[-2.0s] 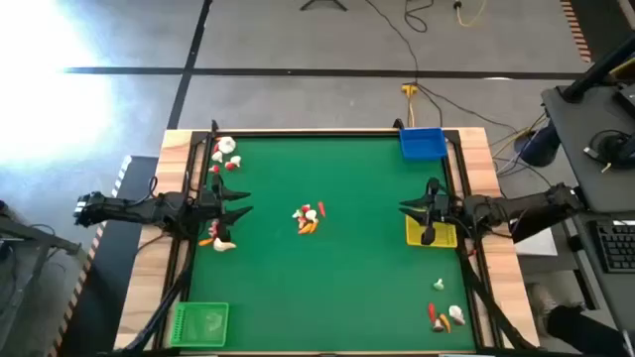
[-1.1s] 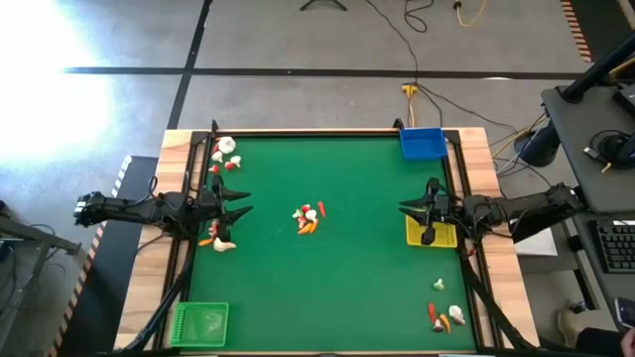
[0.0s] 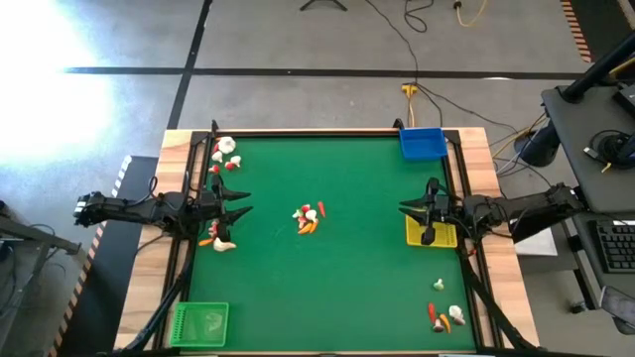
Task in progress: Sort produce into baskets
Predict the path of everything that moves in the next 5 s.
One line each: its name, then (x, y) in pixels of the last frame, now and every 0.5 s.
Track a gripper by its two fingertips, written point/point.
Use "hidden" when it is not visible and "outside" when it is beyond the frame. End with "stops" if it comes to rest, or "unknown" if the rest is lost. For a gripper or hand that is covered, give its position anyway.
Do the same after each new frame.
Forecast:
robot's left gripper: (251, 196)/(253, 207) (251, 196)/(253, 207) (251, 196)/(253, 207) (251, 196)/(253, 207) (251, 196)/(253, 207) (241, 176)/(247, 186) (235, 183)/(237, 195) (233, 161)/(241, 167) (218, 151)/(231, 153) (218, 146)/(232, 149) (219, 140)/(233, 145)

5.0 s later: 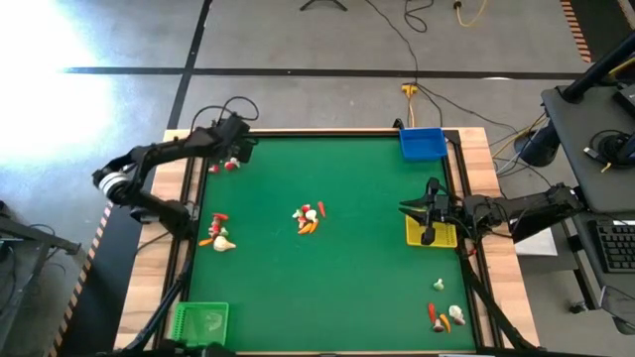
large white cauliflower: hidden hidden hidden hidden hidden hidden hidden hidden (239, 142) (275, 216) (227, 302)
robot's left gripper: (219, 140)/(233, 145) (227, 139)/(237, 143) (224, 142)/(231, 144) (222, 144)/(231, 147) (225, 146)/(230, 148) (224, 145)/(229, 147) (223, 143)/(230, 145) (224, 144)/(227, 145) (241, 147)/(241, 148) (264, 214)/(264, 215) (213, 301)/(213, 302)

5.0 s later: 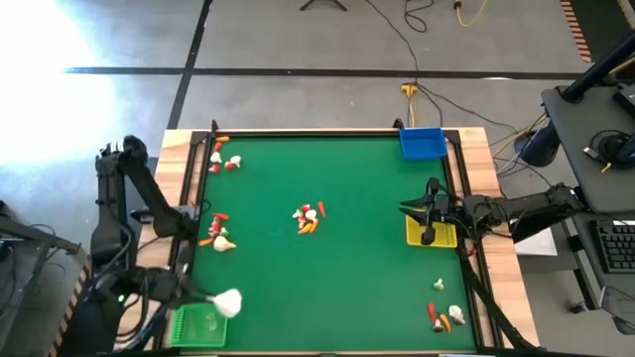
large white cauliflower: (227, 302) (218, 334) (209, 324) (200, 313) (200, 319) (202, 321) stops
robot's left gripper: (213, 301)/(213, 302) (205, 331)/(205, 332) (194, 322)/(193, 323) (196, 310)/(196, 311) (196, 315)/(196, 319) (196, 305)/(195, 317) (224, 275)/(224, 286) (231, 240)/(234, 249) (220, 235)/(220, 249) (223, 241)/(223, 254) (228, 251)/(227, 261)

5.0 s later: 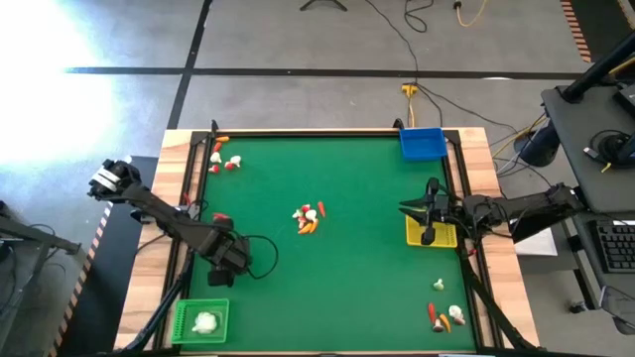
beige garlic bulb: hidden (217, 303) (210, 312) (201, 322) (195, 315) (195, 312) hidden hidden hidden (199, 309) (199, 309)
robot's left gripper: (228, 251)/(227, 261) (223, 286)/(221, 298) (196, 312)/(195, 324) (189, 325)/(188, 337) (183, 310)/(184, 321) (181, 304)/(183, 323) (207, 298)/(209, 318) (193, 308)/(194, 327) (192, 301)/(194, 321) (260, 259)/(261, 278) (307, 205)/(312, 219)

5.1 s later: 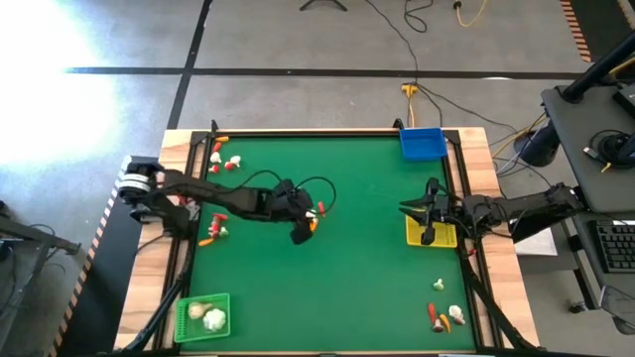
small white garlic bulb: (311, 215) hidden (308, 211) (306, 210) (293, 222) (265, 252) (237, 283) (220, 303) stops
robot's left gripper: (307, 203)/(313, 217) (307, 204)/(313, 215) (301, 208)/(309, 217) (304, 207)/(310, 216) (305, 207)/(308, 215) (310, 211)/(311, 217) (273, 266)/(272, 273) (206, 309)/(206, 316) (210, 299)/(212, 311) (231, 245)/(236, 258) (229, 170)/(238, 179)

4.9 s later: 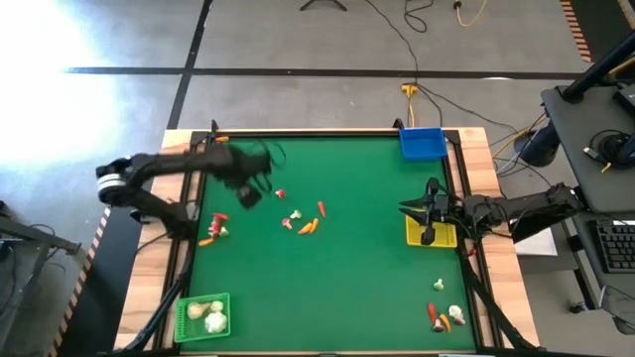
small white garlic bulb: hidden (235, 161) (235, 161) (235, 161) (234, 162) hidden hidden (207, 308) stops
robot's left gripper: (234, 180)/(242, 190) (229, 153)/(242, 162) (233, 157)/(245, 164) (233, 157)/(241, 161) (237, 159)/(241, 161) (237, 234)/(240, 238) (196, 305)/(199, 310) (199, 301)/(204, 310) (215, 245)/(223, 255) (221, 174)/(233, 179) (205, 162)/(217, 160)

